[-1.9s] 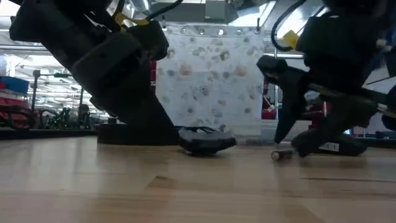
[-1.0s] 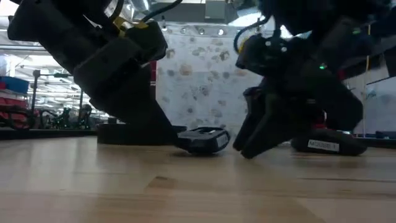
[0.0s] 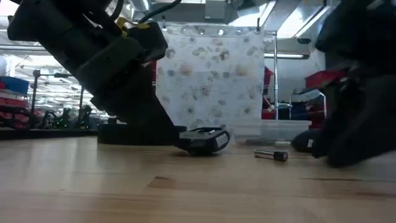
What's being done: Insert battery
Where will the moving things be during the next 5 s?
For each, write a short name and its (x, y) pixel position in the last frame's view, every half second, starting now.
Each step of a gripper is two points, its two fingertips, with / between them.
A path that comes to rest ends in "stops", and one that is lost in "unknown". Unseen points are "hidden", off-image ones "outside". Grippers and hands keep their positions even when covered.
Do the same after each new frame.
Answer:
black computer mouse: (202, 141) (201, 141) (200, 141) (200, 141) (200, 141) (204, 141) (209, 141) hidden (218, 139) stops
AA battery: (271, 155) (254, 155) (223, 155) (213, 157) (227, 157) (237, 158) (239, 158) hidden (262, 156) (257, 148) (251, 132)
left gripper: (182, 145)/(178, 143) (180, 143)/(177, 142) (175, 139)/(167, 142) (198, 126)/(186, 155) (209, 116)/(200, 161) (226, 116)/(222, 164) (271, 124)/(252, 163) (276, 121)/(248, 143) (214, 109)/(197, 114) (206, 123)/(191, 124) (207, 143)/(198, 144)
right gripper: (316, 154)/(332, 164) (276, 155)/(282, 160) (259, 155)/(262, 159) (250, 155)/(254, 159) (254, 153)/(258, 161) (274, 151)/(280, 162) (285, 150)/(293, 162) (275, 150)/(282, 158) (262, 151)/(267, 156) (263, 145)/(266, 150) (256, 128)/(260, 133)

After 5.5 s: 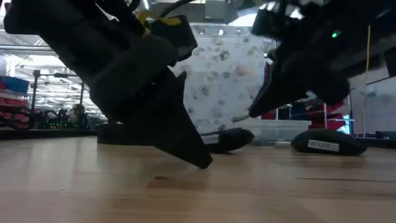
AA battery: (245, 116) (238, 118) (230, 120) (228, 127) (220, 126) hidden hidden hidden hidden hidden hidden
left gripper: (209, 164)/(204, 164) (200, 160)/(195, 160) (191, 157)/(187, 157) (192, 146)/(188, 144) (214, 142)/(206, 138) (219, 143)/(209, 137) (219, 144)/(208, 137) stops
right gripper: (250, 111)/(253, 115) (242, 113)/(245, 117) (234, 116)/(237, 119) (228, 124)/(231, 126) (221, 122)/(224, 125) (217, 122)/(220, 126) (215, 124)/(218, 127) (213, 125)/(216, 128) (212, 120)/(215, 123) (211, 111)/(214, 114) (207, 112)/(210, 115)

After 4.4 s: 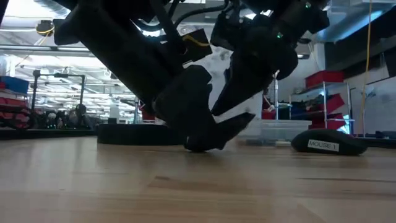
black computer mouse: (220, 133) (220, 133) (220, 136) (220, 138) (220, 139) (220, 141) (219, 140) (270, 142) (323, 132) (357, 113) hidden
left gripper: (221, 146)/(209, 138) (222, 146)/(209, 138) (218, 145)/(208, 138) (216, 148)/(207, 140) (213, 151)/(207, 142) (210, 154)/(207, 144) (208, 154)/(205, 145) (206, 128)/(203, 126) (202, 112)/(199, 114) (199, 113)/(196, 116) (175, 124)/(169, 125)
right gripper: (212, 111)/(215, 114) (206, 110)/(209, 113) (210, 121)/(213, 125) (215, 119)/(224, 128) (219, 118)/(235, 132) (223, 116)/(245, 135) (217, 124)/(231, 139) (256, 132)/(270, 145) (306, 123)/(322, 136) (343, 104)/(359, 117) (371, 85)/(386, 98)

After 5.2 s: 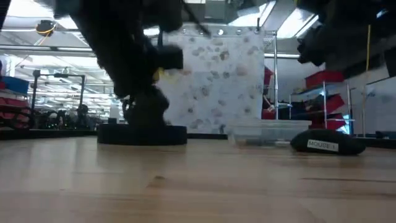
black mouse labelled MOUSE 1: (327, 142) (327, 142) (327, 142) (327, 142) (327, 142) (313, 130) (298, 118) (283, 106) (274, 103) (265, 100) (244, 129)
left gripper: (161, 130)/(152, 130) (160, 131)/(152, 131) (168, 127)/(162, 128) (176, 123)/(172, 124) (184, 120)/(182, 121) (214, 111)/(209, 114) (243, 103)/(236, 108) (272, 94)/(263, 101) (265, 92)/(256, 106) (258, 90)/(249, 111) (245, 133)/(231, 139)
right gripper: (381, 77)/(394, 90) (303, 89)/(306, 95) (311, 101)/(314, 107) (318, 113)/(323, 118) (326, 125)/(331, 129) (314, 114)/(320, 122) (302, 104)/(309, 116) (290, 93)/(298, 109) (283, 88)/(292, 99) (277, 83)/(286, 89) (263, 99)/(269, 81)

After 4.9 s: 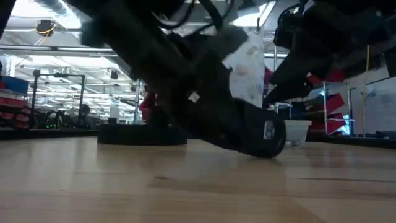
black mouse labelled MOUSE 1: (245, 129) (241, 132) (223, 138) (233, 138) (223, 137) (232, 138) (226, 137) stops
copper-top AA battery: hidden hidden hidden hidden hidden hidden (248, 110) (261, 96) (261, 89) (234, 91) (219, 108)
left gripper: (244, 135)/(234, 144) (246, 124)/(221, 123) (208, 97)/(191, 106) (193, 104)/(178, 107) (193, 104)/(178, 107) (190, 107)/(174, 109) (175, 128)/(166, 126) (186, 128)/(173, 131) (203, 122)/(187, 130) (211, 125)/(193, 138) (216, 136)/(197, 150)
right gripper: (265, 102)/(272, 82) (256, 89)/(259, 78) (254, 113)/(261, 112) (256, 133)/(270, 134) (254, 136)/(264, 138) (254, 134)/(261, 136) (253, 110)/(256, 114) (267, 97)/(270, 103) (267, 91)/(271, 98) (235, 92)/(241, 98) (215, 101)/(223, 108)

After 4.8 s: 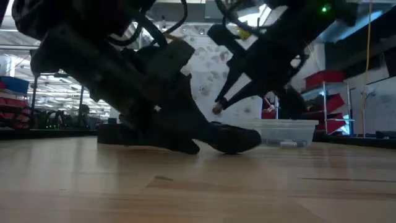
copper-top AA battery: (220, 106) (217, 111) (218, 116) (219, 121) (218, 124) (220, 128) (220, 129) (220, 128) (217, 125) hidden hidden
right gripper: (217, 101)/(224, 108) (213, 102)/(222, 108) (213, 106)/(222, 110) (214, 110)/(223, 114) (212, 113)/(221, 117) (215, 117)/(222, 122) (215, 119)/(223, 124) (214, 121)/(226, 124) (213, 113)/(223, 119) (217, 106)/(225, 112) (226, 100)/(231, 105)

